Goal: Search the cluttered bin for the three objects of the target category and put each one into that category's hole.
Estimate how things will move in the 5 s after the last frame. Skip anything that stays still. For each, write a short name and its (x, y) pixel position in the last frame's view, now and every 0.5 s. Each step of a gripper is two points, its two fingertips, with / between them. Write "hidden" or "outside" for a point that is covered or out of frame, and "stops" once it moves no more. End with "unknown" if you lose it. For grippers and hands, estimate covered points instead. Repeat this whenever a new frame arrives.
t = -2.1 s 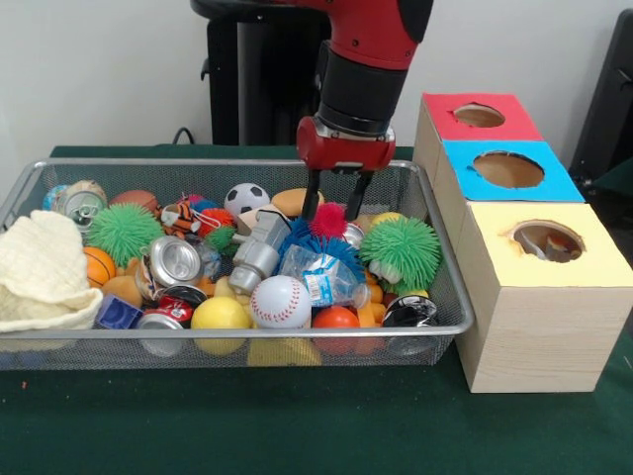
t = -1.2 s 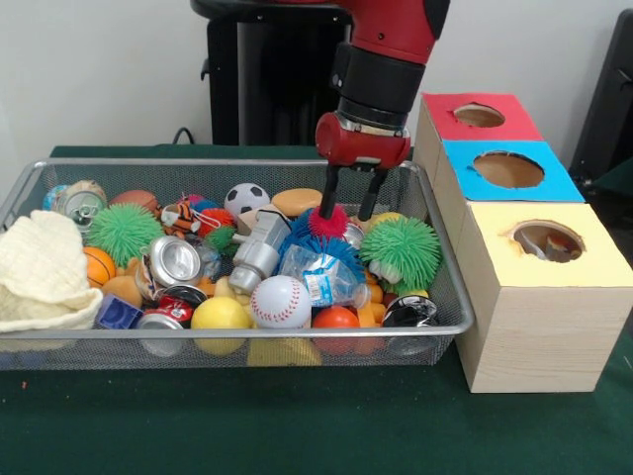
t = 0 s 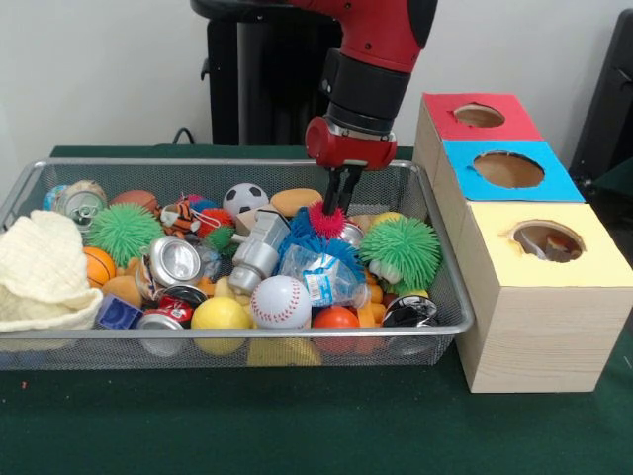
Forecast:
multicolored spiky caterpillar toy: (316, 227) (320, 200) (316, 139) (332, 130) (357, 170) (392, 235) (412, 275) stops
gripper: (332, 217)/(332, 217) (329, 168)/(329, 168) (321, 96)/(321, 96) (337, 83)/(337, 83) (367, 84)/(367, 84) (405, 88)/(364, 82) (402, 89)/(361, 84) (320, 130)/(272, 125) (220, 193)/(170, 190) (197, 219)/(148, 217) (173, 245)/(121, 243)

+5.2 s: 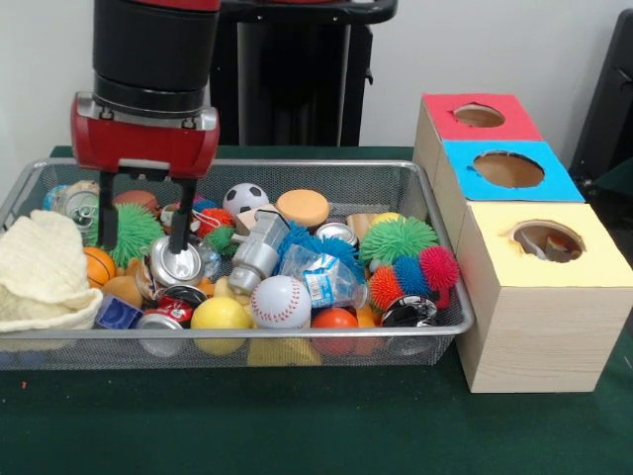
gripper: (159, 252)/(106, 250) (107, 272)/(50, 270) (84, 282)/(28, 281) (74, 277)/(20, 275) (73, 277)/(19, 275) (75, 277)/(21, 275) (85, 282)/(33, 282) (100, 300)/(52, 300) (112, 313)/(68, 315) (103, 319)/(59, 321) (81, 317)/(35, 318)

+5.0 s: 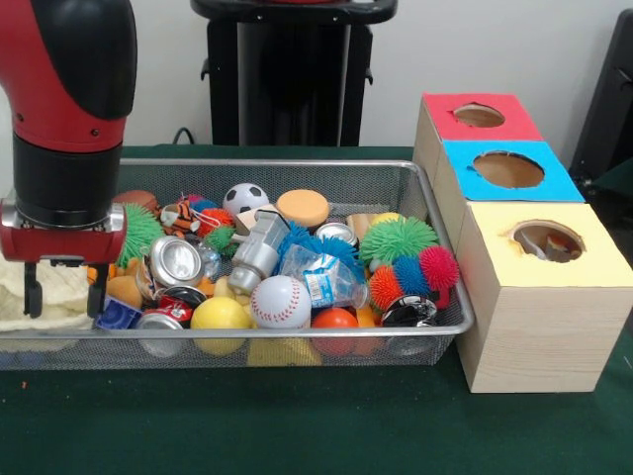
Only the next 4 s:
gripper: (80, 317)/(34, 318) (42, 315)/(42, 315) (42, 294)/(42, 294) (30, 256)/outside (12, 236)/outside (35, 231)/outside (77, 236)/(35, 238) (93, 252)/(50, 255) (65, 280)/(22, 283)

